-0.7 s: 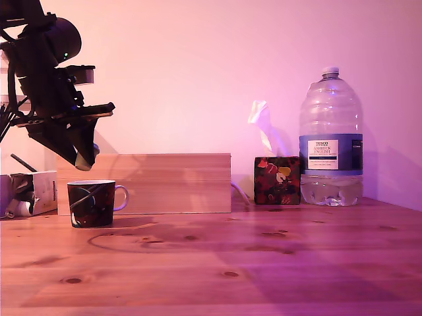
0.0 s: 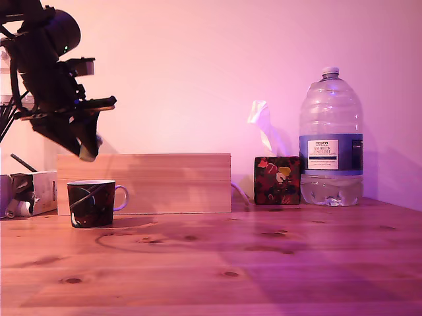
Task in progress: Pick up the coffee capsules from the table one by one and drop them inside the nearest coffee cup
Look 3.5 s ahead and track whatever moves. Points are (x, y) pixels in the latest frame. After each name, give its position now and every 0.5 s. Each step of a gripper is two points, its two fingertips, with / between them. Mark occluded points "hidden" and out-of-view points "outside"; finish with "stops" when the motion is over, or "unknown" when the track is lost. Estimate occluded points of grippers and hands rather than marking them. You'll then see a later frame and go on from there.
pale coffee capsule: (90, 147) (88, 155) (87, 162) (85, 168) (85, 171) hidden hidden hidden
black robot gripper: (81, 157)/(95, 157) (79, 164)/(93, 164) (77, 171)/(92, 171) (75, 176)/(91, 175) (74, 173)/(97, 171) (73, 163)/(100, 162) (71, 121)/(87, 120) (70, 80)/(73, 78)

